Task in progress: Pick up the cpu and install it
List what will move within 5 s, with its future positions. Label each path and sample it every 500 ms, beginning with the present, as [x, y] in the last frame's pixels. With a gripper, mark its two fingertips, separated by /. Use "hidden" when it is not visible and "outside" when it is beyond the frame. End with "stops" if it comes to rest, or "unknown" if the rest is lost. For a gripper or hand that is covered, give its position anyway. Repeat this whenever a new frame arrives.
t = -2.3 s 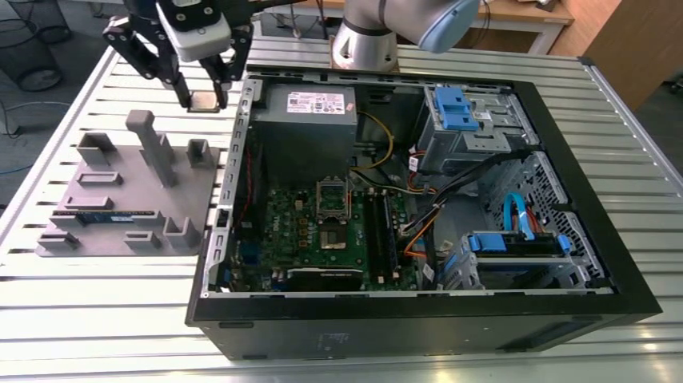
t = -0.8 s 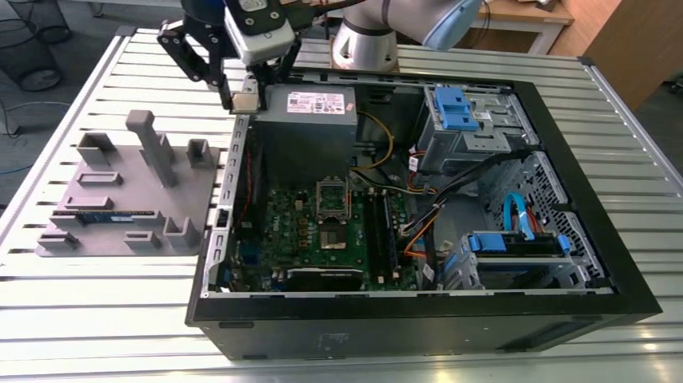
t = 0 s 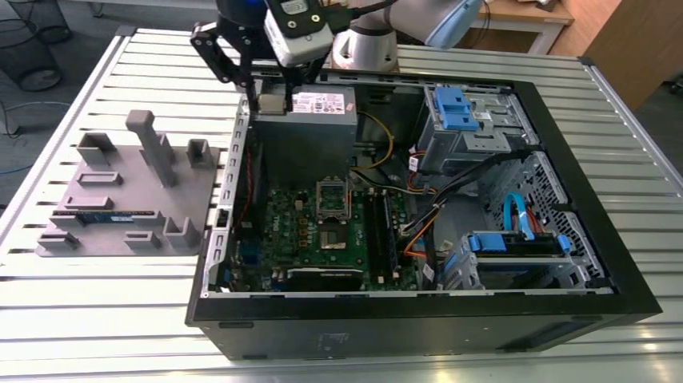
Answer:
square silver CPU chip: [271, 104] [289, 105] [304, 106] [315, 106] [317, 107] [317, 109] [317, 115] [317, 123] [317, 133] [317, 142] [318, 150]
gripper: [296, 112]/[265, 113] [312, 113]/[282, 113] [329, 113]/[299, 113] [335, 113]/[305, 113] [335, 113]/[305, 114] [335, 118]/[305, 118] [335, 124]/[304, 124] [336, 131]/[304, 132] [336, 141]/[305, 142] [336, 150]/[305, 151] [337, 156]/[307, 157]

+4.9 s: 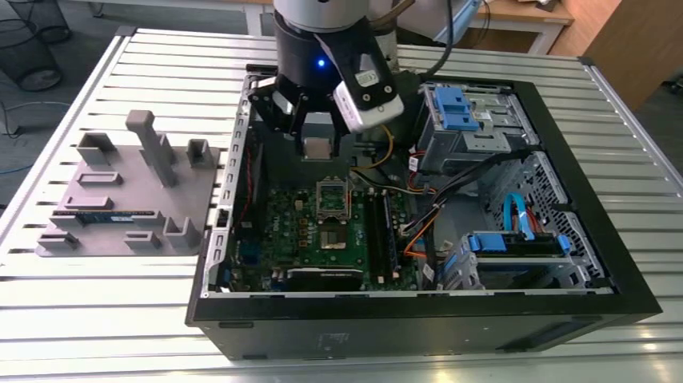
square silver CPU chip: [317, 149] [323, 153] [327, 158] [328, 166] [329, 171] [329, 173] [330, 174] [330, 176] [329, 180] [329, 185] [329, 190]
gripper: [336, 155]/[306, 156] [342, 159]/[312, 160] [346, 165]/[317, 166] [347, 172]/[318, 173] [348, 178]/[319, 179] [348, 179]/[319, 180] [349, 179]/[320, 180] [349, 182]/[320, 182] [349, 186]/[320, 187] [349, 192]/[320, 193] [348, 196]/[320, 197]

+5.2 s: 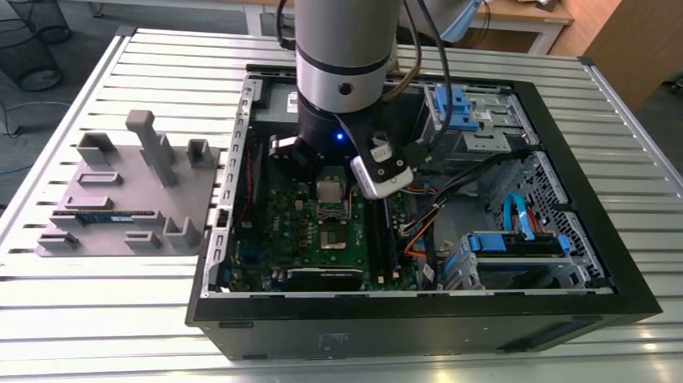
square silver CPU chip: [329, 191] [329, 193] [329, 195] [329, 196] [329, 199] [329, 202] [329, 206] [328, 209] [328, 213] stops
gripper: [348, 198]/[320, 199] [348, 201]/[320, 202] [348, 202]/[320, 203] [348, 202]/[320, 203] [348, 203]/[320, 204] [348, 207]/[320, 208] [348, 212]/[320, 213] [347, 216]/[320, 217] [347, 220]/[320, 221] [347, 223]/[320, 223] [347, 226]/[321, 227]

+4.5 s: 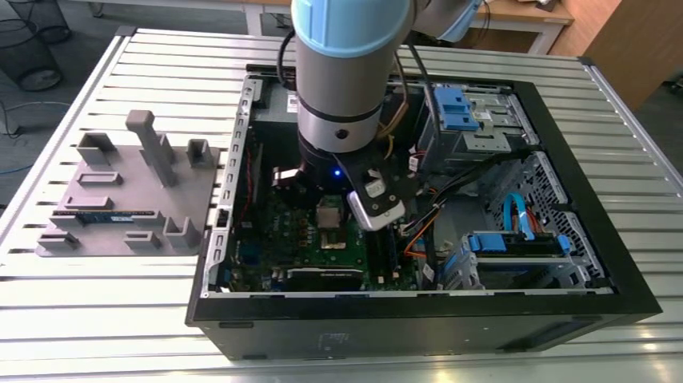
square silver CPU chip: [328, 217] [328, 219] [329, 220] [329, 222] [330, 223] [329, 225] [329, 227] [329, 229] stops
gripper: [347, 223]/[320, 223] [347, 226]/[321, 227] [348, 228]/[321, 229] [348, 229]/[322, 230] [348, 229]/[322, 230] [348, 231]/[322, 231] [348, 234]/[322, 234] [348, 235]/[322, 235] stops

